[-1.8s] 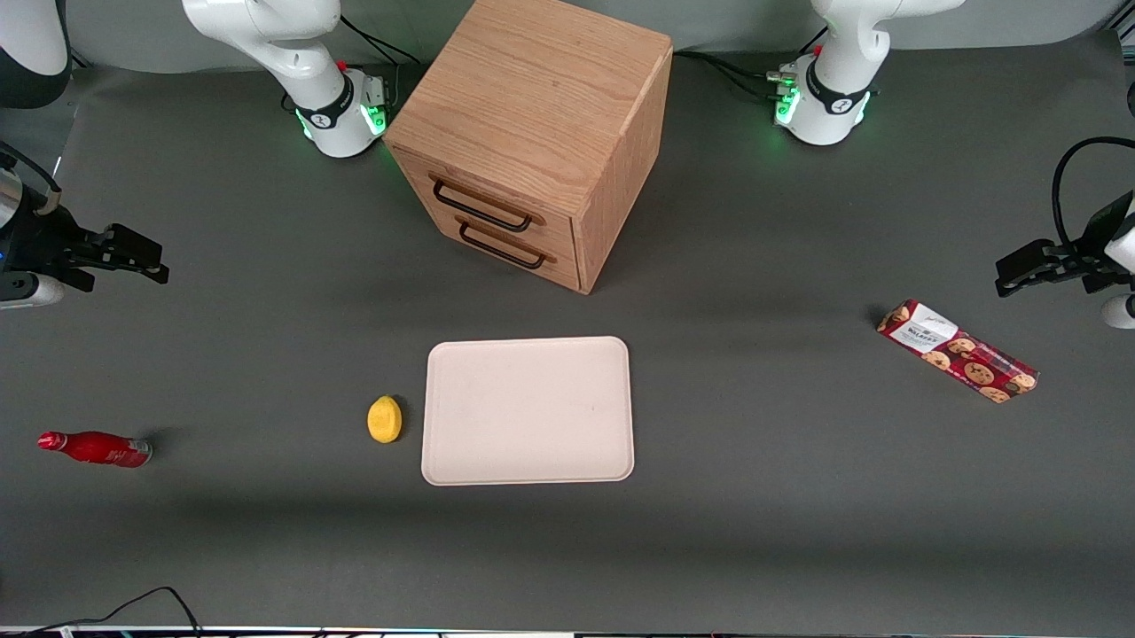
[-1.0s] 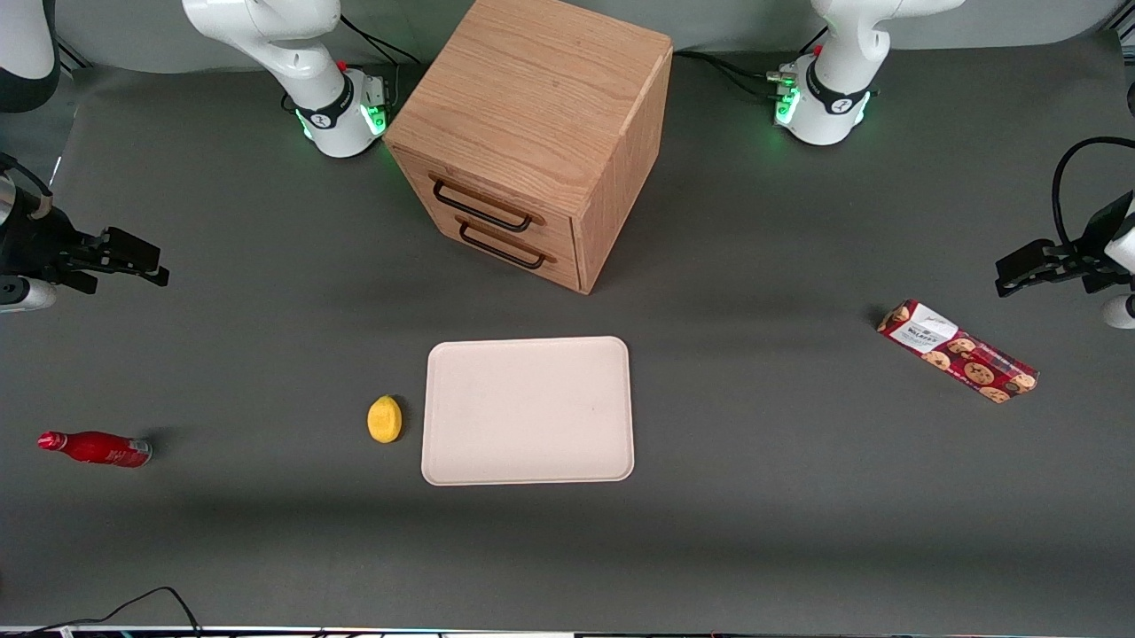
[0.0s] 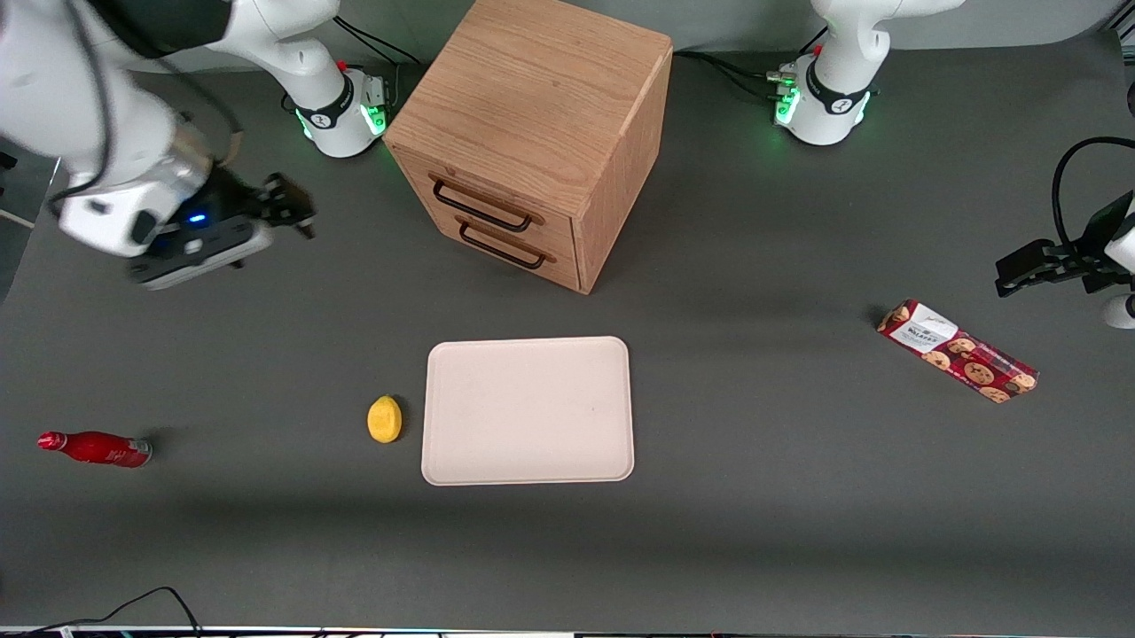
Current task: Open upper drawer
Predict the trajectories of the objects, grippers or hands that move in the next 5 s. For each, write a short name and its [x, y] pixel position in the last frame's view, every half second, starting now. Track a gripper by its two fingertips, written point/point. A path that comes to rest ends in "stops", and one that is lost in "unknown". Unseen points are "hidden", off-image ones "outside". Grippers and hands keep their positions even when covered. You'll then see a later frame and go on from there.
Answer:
gripper: [246, 260]/[311, 233] [361, 221]/[416, 183] [402, 215]/[452, 174] [419, 223]/[464, 179] [428, 248]/[469, 205] [441, 250]/[478, 208] [446, 249]/[480, 207] [457, 251]/[490, 210] [459, 252]/[492, 212] [459, 254]/[492, 214] [449, 276]/[482, 236]

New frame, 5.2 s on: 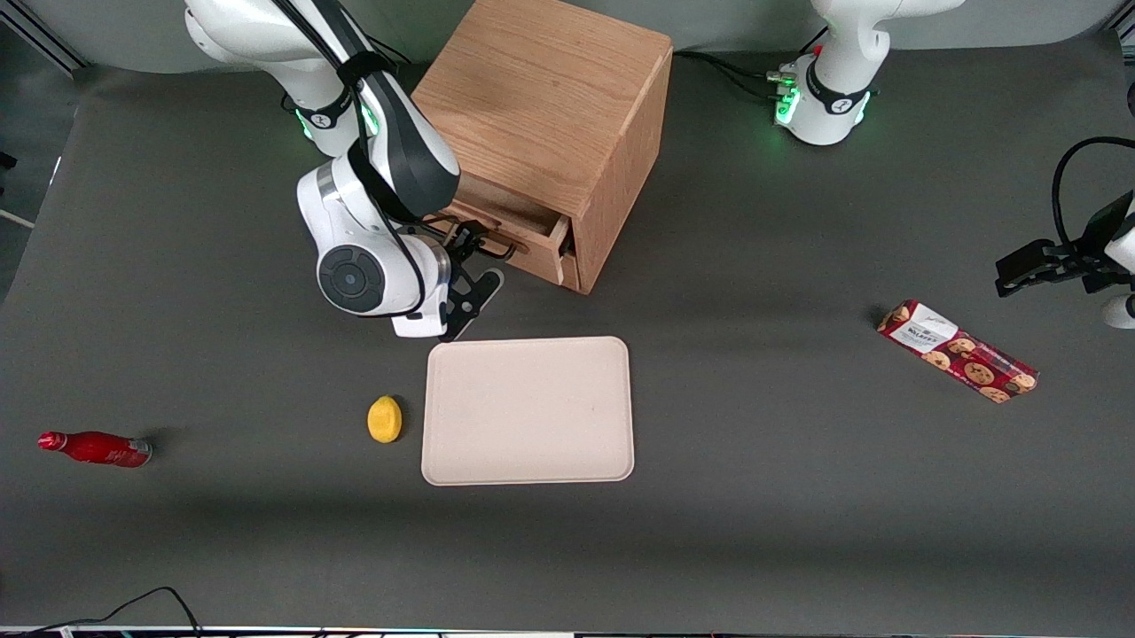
upper wooden drawer: [513, 152] [500, 174] [492, 188] [483, 204] [474, 221] [465, 237] [459, 246] [454, 257] stops
gripper: [447, 281]/[479, 241] [437, 300]/[469, 259] [427, 318]/[457, 276] [418, 334]/[448, 293] [407, 353]/[438, 311] [392, 369]/[421, 327] [386, 379]/[416, 337] [378, 389]/[408, 348] [373, 396]/[402, 355] [361, 391]/[392, 345] [281, 367]/[320, 308]

